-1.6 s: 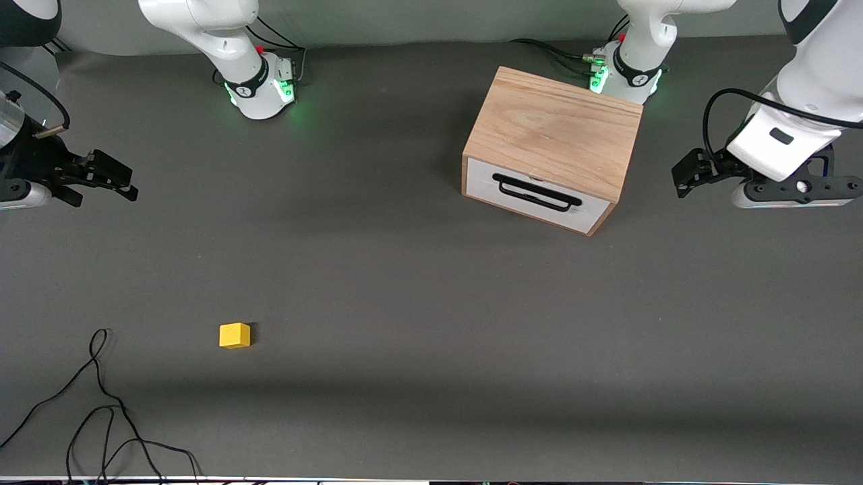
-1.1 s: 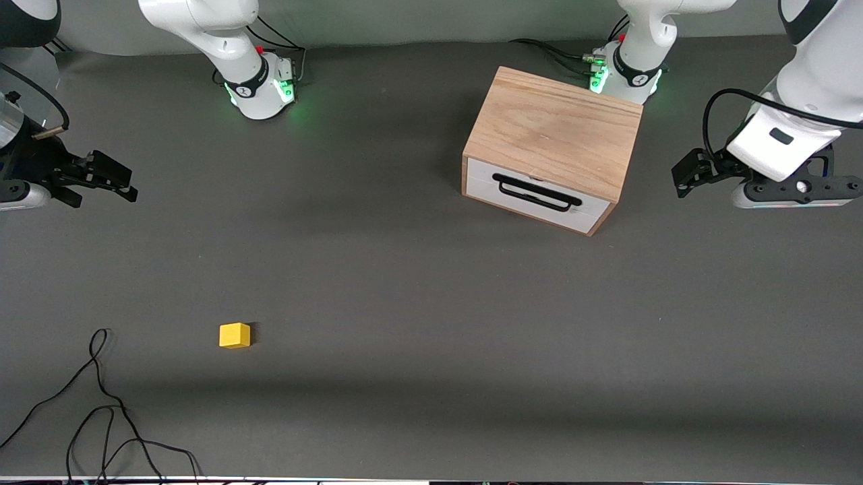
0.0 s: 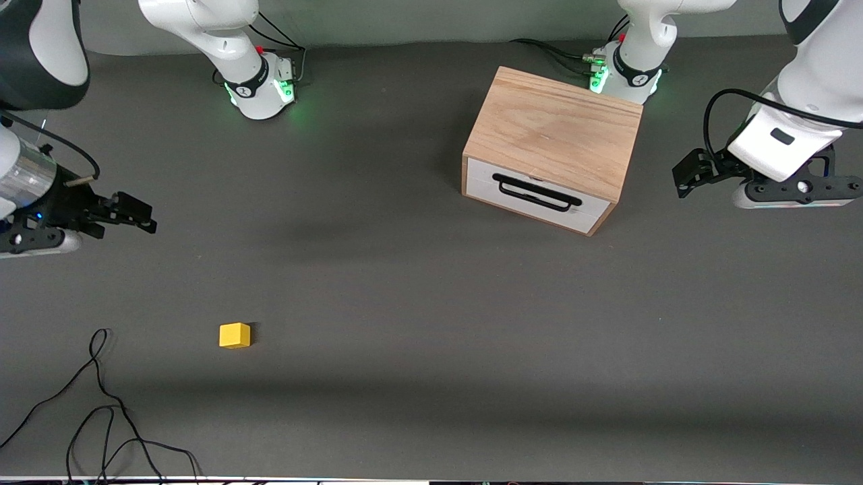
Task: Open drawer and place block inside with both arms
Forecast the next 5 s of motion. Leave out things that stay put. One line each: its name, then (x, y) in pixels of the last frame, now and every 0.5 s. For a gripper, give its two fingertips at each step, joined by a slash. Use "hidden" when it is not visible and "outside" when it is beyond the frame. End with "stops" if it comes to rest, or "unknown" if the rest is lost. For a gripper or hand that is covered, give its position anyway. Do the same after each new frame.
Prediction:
robot's left gripper: (682, 193)/(741, 190) (680, 194)/(738, 192) (649, 195)/(703, 193) (593, 210)/(637, 192) (548, 233)/(579, 203) (538, 238)/(559, 204) (524, 231)/(544, 198) (522, 227)/(541, 195) (520, 234)/(538, 202) (516, 249)/(535, 217) (512, 262)/(533, 230)
robot's right gripper: (105, 234)/(153, 230) (131, 271)/(176, 267) (129, 287)/(174, 283) (157, 331)/(200, 327) (190, 345)/(228, 342) (201, 341)/(237, 339) (203, 342)/(239, 339) (204, 342)/(239, 339) (204, 342)/(240, 339) (204, 342)/(240, 339) (212, 343)/(247, 340)

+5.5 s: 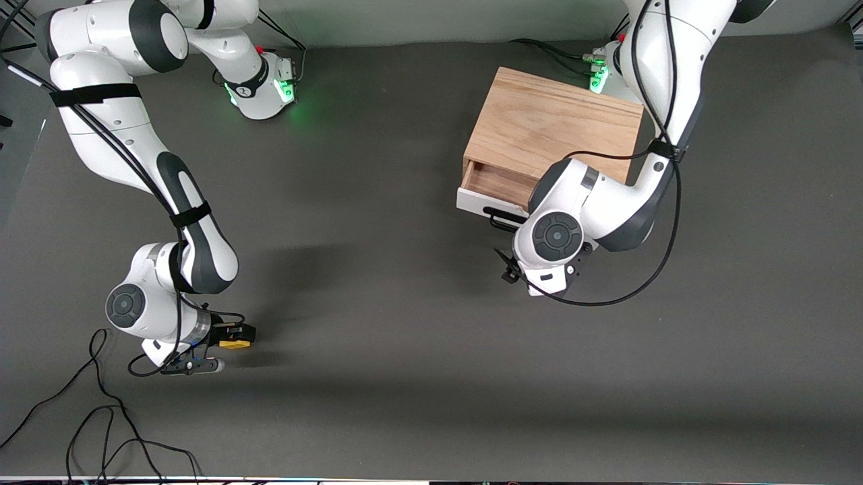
yellow block: (235, 335) (235, 335) (238, 335) (270, 319) (329, 282) hidden hidden (500, 181) (496, 186) (494, 190) (492, 192)
robot's left gripper: (512, 268)/(532, 236) (528, 283)/(550, 249) (562, 249)/(592, 211) (628, 206)/(679, 183) (686, 203)/(744, 196) (690, 196)/(748, 194) (707, 208)/(766, 208) (723, 206)/(788, 205) (722, 190)/(785, 190) stops
robot's right gripper: (220, 340)/(251, 338) (227, 340)/(247, 339) (228, 342)/(248, 340) (259, 325)/(282, 324) (363, 257)/(390, 262) (481, 194)/(505, 202) (489, 191)/(511, 199) (490, 185)/(511, 194) (483, 190)/(503, 198) (479, 195)/(499, 204) (479, 187)/(517, 200)

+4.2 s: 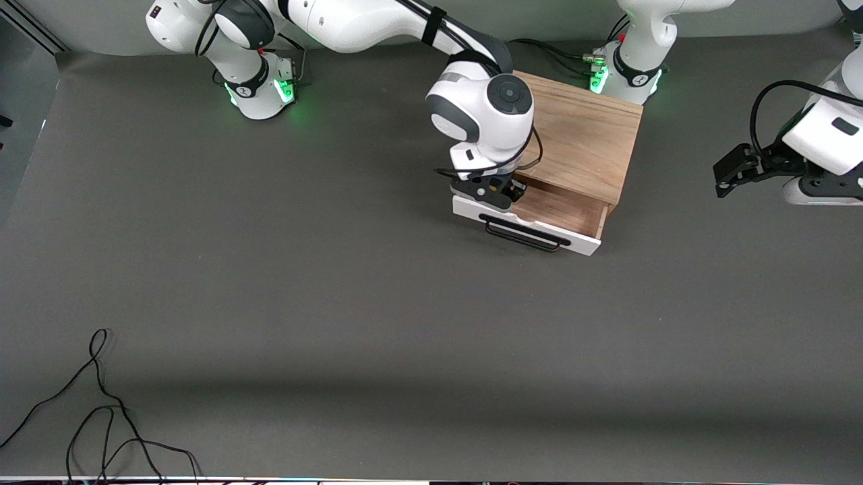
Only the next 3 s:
robot's right gripper: (480, 193)/(501, 201) (476, 192)/(506, 203) (478, 181)/(518, 194) (378, 207)/(424, 223) (201, 246)/(247, 256) (92, 227)/(138, 233) (93, 224)/(140, 226)

